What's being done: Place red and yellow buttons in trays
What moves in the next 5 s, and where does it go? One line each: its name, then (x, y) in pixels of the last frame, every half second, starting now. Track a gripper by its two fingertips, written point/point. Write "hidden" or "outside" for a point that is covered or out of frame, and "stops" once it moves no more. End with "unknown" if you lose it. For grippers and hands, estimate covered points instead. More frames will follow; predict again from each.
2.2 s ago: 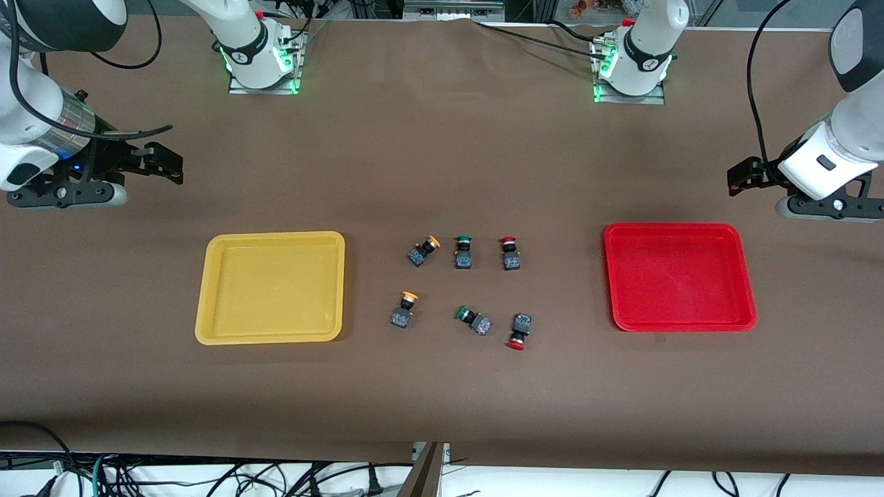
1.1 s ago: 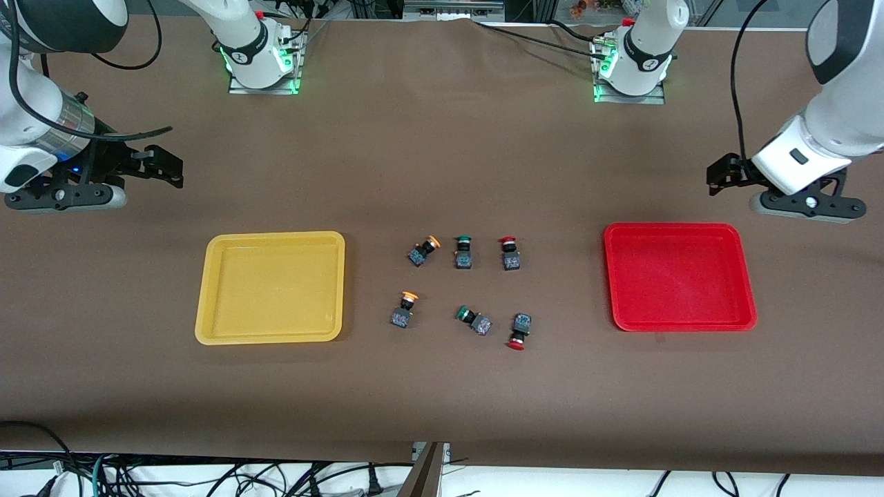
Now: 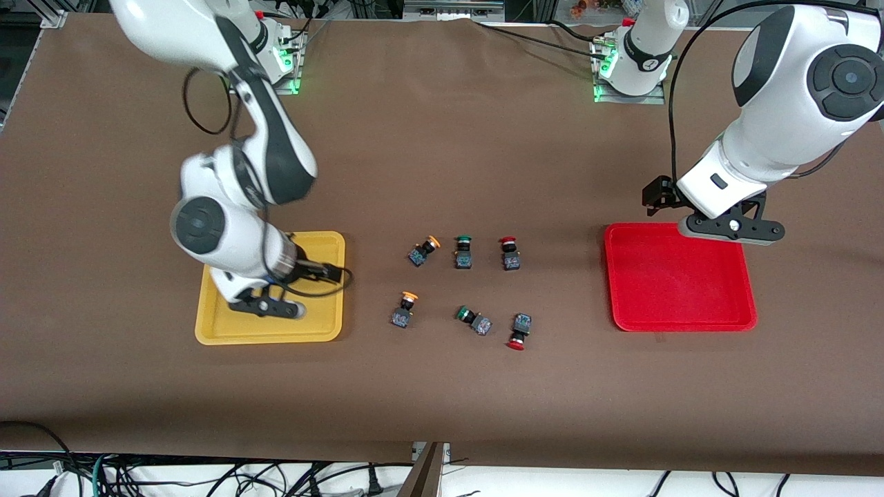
yellow button: (403, 309) (403, 309) (403, 310) (390, 310) (336, 304) (287, 291) stops
red button: (510, 253) (510, 253) (510, 253) (510, 253) hidden hidden hidden hidden (645, 258) hidden hidden
robot's left gripper: (650, 211)/(702, 217) (623, 235)/(671, 241) (544, 268)/(585, 272) (506, 269)/(543, 268) (491, 252)/(526, 252) (502, 254)/(517, 254) (566, 260)/(582, 261) (628, 251)/(643, 258) (627, 250)/(653, 268) (557, 286)/(594, 307) (505, 320)/(540, 335)
robot's right gripper: (295, 275)/(335, 280) (369, 304)/(403, 315) (393, 303)/(422, 312) (391, 308)/(407, 312) (312, 301)/(330, 303) (277, 283)/(298, 285) (278, 275)/(308, 280) (348, 255)/(373, 273) (401, 236)/(423, 257) (413, 232)/(434, 252) (406, 244)/(418, 254)

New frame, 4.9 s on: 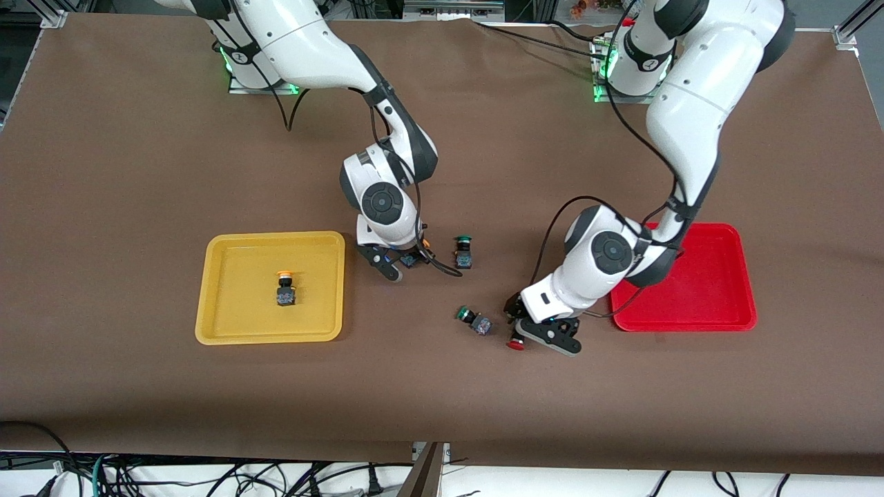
yellow button: (416, 253) (401, 253) (401, 253) hidden hidden (394, 256) (329, 267) (312, 276) stops
red button: (519, 331) (515, 329) (510, 327) hidden hidden hidden (653, 289) stops
robot's left gripper: (512, 320)/(546, 337) (495, 320)/(522, 333) (501, 322)/(515, 329) (551, 300)/(566, 306) (631, 283)/(644, 295) (654, 284)/(663, 299) (650, 274)/(674, 305) (663, 262)/(703, 291) (674, 245)/(726, 261) (705, 256)/(758, 247) (720, 243)/(775, 236)
robot's right gripper: (411, 243)/(422, 254) (354, 252)/(369, 260) (352, 249)/(376, 262) (393, 246)/(418, 263) (390, 247)/(411, 261) (387, 252)/(400, 260) (314, 265)/(331, 270) (303, 274)/(319, 277) (292, 276)/(328, 280) (278, 264)/(318, 268) (211, 210)/(257, 213)

